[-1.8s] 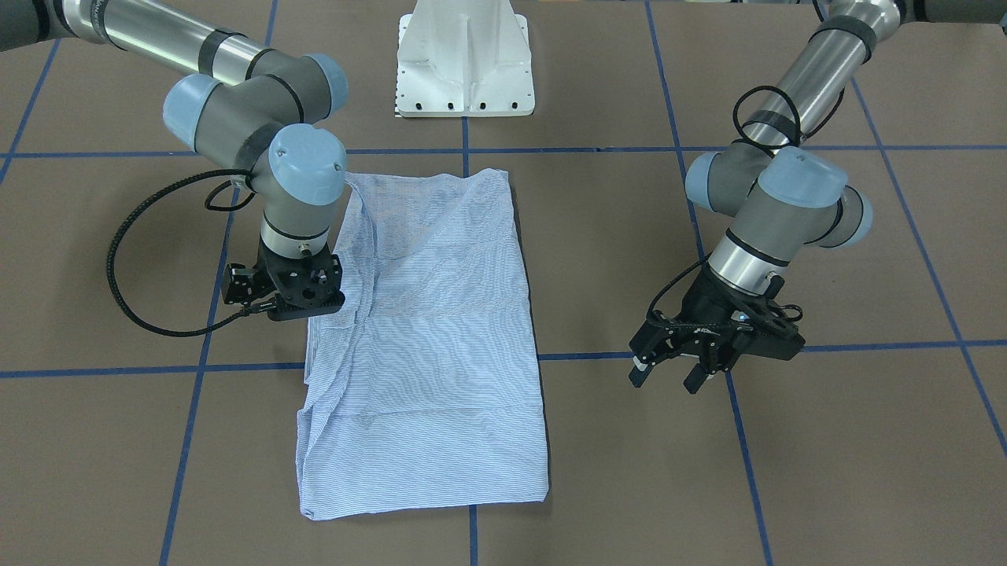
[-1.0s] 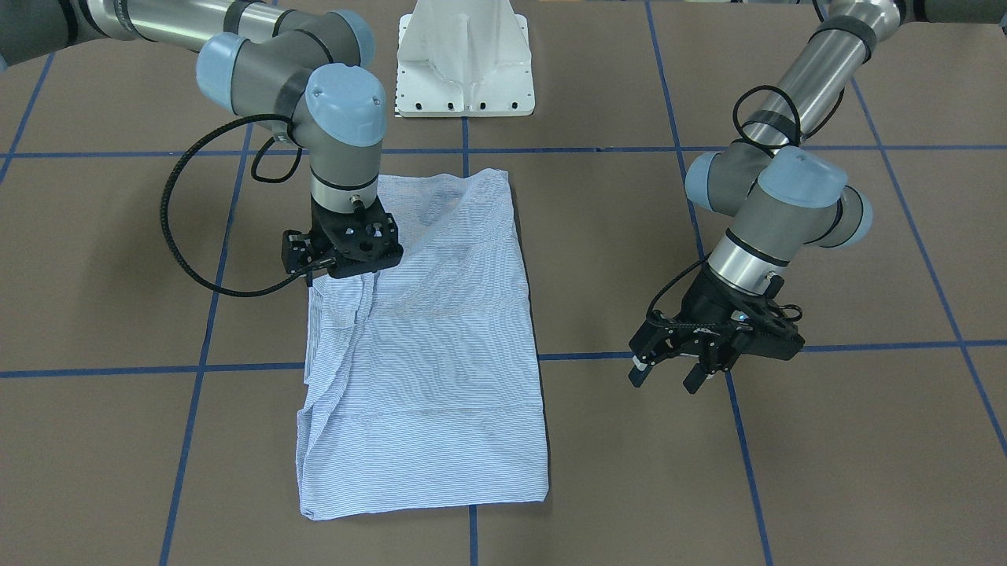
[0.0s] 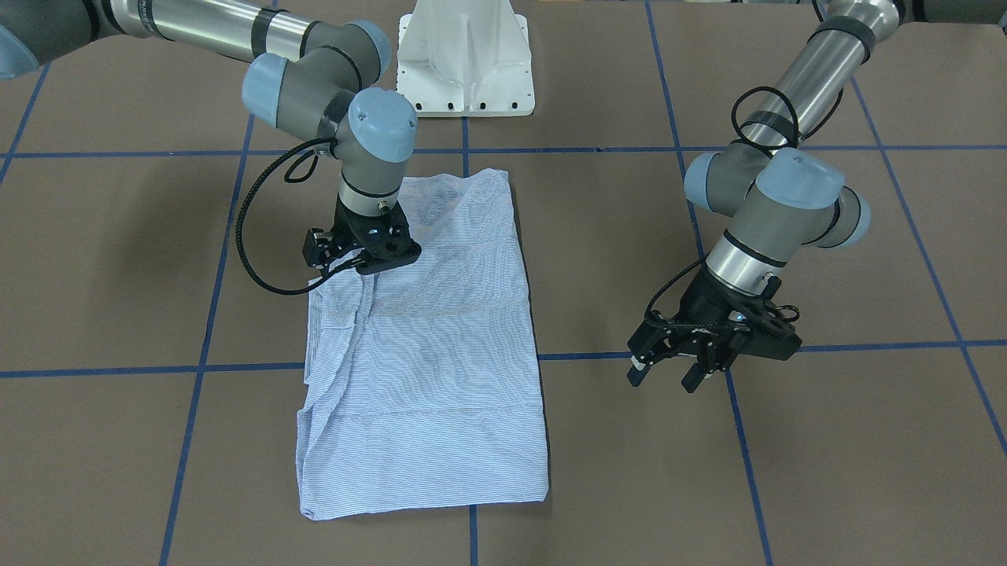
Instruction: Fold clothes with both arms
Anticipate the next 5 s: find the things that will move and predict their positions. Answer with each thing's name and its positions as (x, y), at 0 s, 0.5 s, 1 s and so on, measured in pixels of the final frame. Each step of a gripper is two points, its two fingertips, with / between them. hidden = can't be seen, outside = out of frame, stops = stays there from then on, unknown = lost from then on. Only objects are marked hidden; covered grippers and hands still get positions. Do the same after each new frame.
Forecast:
robot's left gripper: (683, 390)/(632, 383) (681, 390)/(631, 383) (679, 390)/(629, 383) (674, 390)/(623, 382) (651, 365)/(602, 354) (617, 279)/(575, 272) (557, 194)/(519, 194) (518, 183)/(482, 187) (513, 196)/(481, 202) stops
robot's right gripper: (375, 261)/(323, 273) (355, 269)/(302, 280) (321, 280)/(265, 291) (302, 283)/(243, 295) (324, 249)/(264, 264) (347, 201)/(285, 215) (364, 183)/(307, 198) (371, 172)/(318, 187) stops

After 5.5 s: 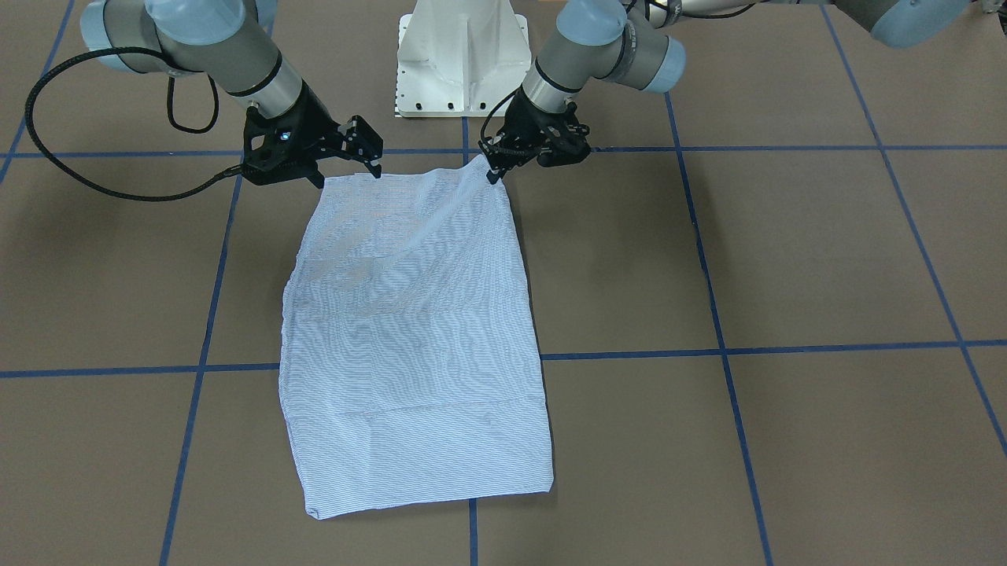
robot's right gripper: (377, 174)/(325, 185) (393, 179)/(344, 178) (388, 184)/(341, 176) (387, 189)/(342, 178) (385, 192)/(342, 177) (381, 196)/(342, 175) (377, 201)/(338, 179) (379, 198)/(340, 176) (387, 192)/(347, 169) stops

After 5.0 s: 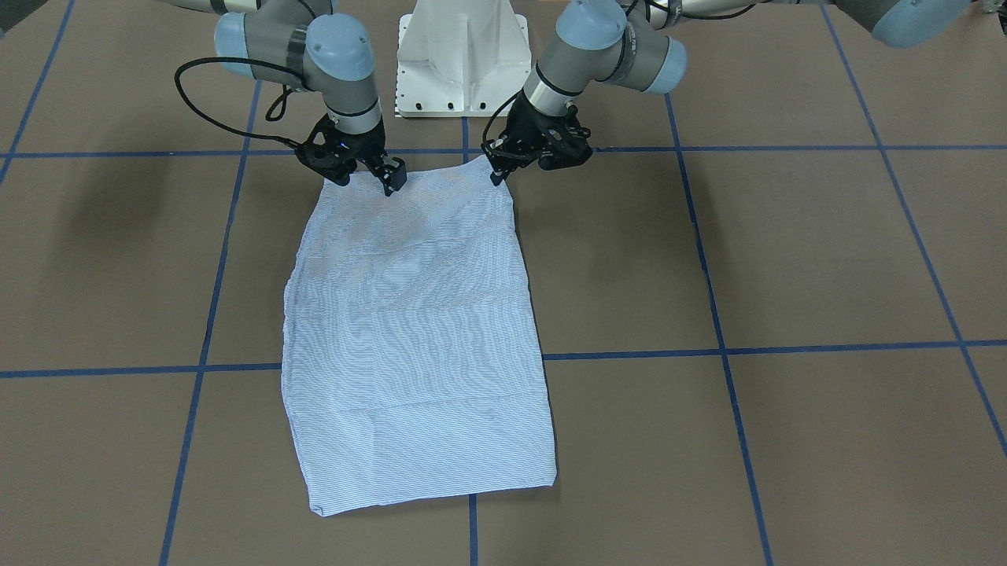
light blue striped garment: (415, 338) (415, 338) (415, 338) (415, 338) (416, 322) (418, 282) (420, 243) (421, 251) (421, 261) (422, 276) (424, 296)
robot's left gripper: (494, 184)/(494, 184) (494, 183)/(493, 184) (494, 184)/(494, 184) (494, 184)/(494, 184) (491, 178)/(490, 178) (483, 145)/(483, 145) (496, 103)/(496, 103) (509, 98)/(508, 98) (510, 150)/(510, 150) (527, 216)/(527, 216) (520, 248)/(520, 248)
robot's right gripper: (389, 193)/(354, 173) (387, 195)/(353, 175) (379, 194)/(360, 183) (374, 192)/(366, 187) (375, 183)/(373, 181) (384, 155)/(382, 154) (390, 95)/(387, 94) (381, 95)/(379, 94) (381, 133)/(379, 132) (366, 196)/(364, 195) (379, 256)/(377, 254)

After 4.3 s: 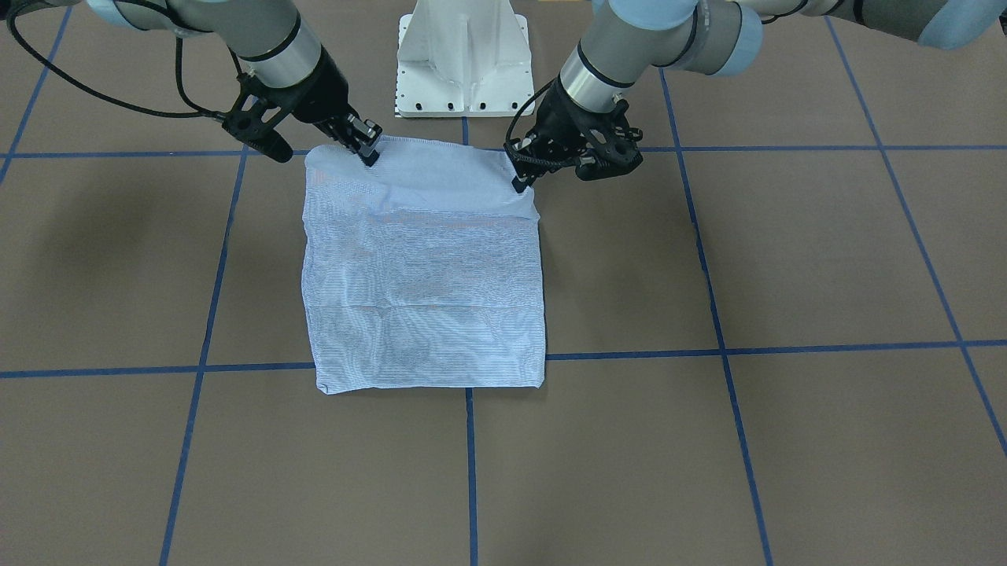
light blue striped garment: (422, 267) (423, 287) (425, 305) (427, 308) (428, 312) stops
robot's left gripper: (518, 191)/(518, 192) (523, 235)/(523, 235) (523, 261)/(522, 261) (523, 284)/(523, 285) (531, 308)/(531, 308) (542, 319)/(529, 323) (579, 323)/(534, 338) (629, 325)/(583, 337) (706, 328)/(656, 333) (735, 331)/(685, 337) (740, 331)/(690, 337)
robot's right gripper: (372, 162)/(370, 161) (376, 236)/(373, 235) (380, 270)/(378, 268) (386, 298)/(383, 296) (389, 315)/(387, 314) (394, 331)/(376, 320) (419, 326)/(371, 298) (478, 281)/(424, 270) (496, 297)/(439, 298) (501, 342)/(445, 346) (485, 379)/(427, 386)

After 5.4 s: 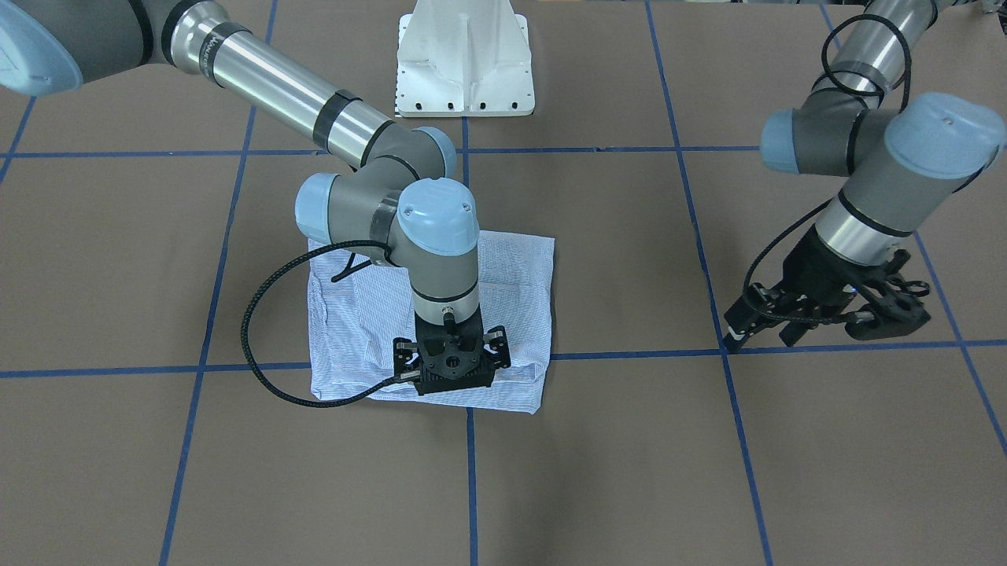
robot's left gripper: (782, 343)/(730, 348) (954, 345)/(888, 338) outside outside outside outside outside outside outside stops
robot's right gripper: (485, 383)/(423, 391) (394, 351)/(323, 357) (168, 307)/(90, 318) outside outside outside outside outside outside outside outside

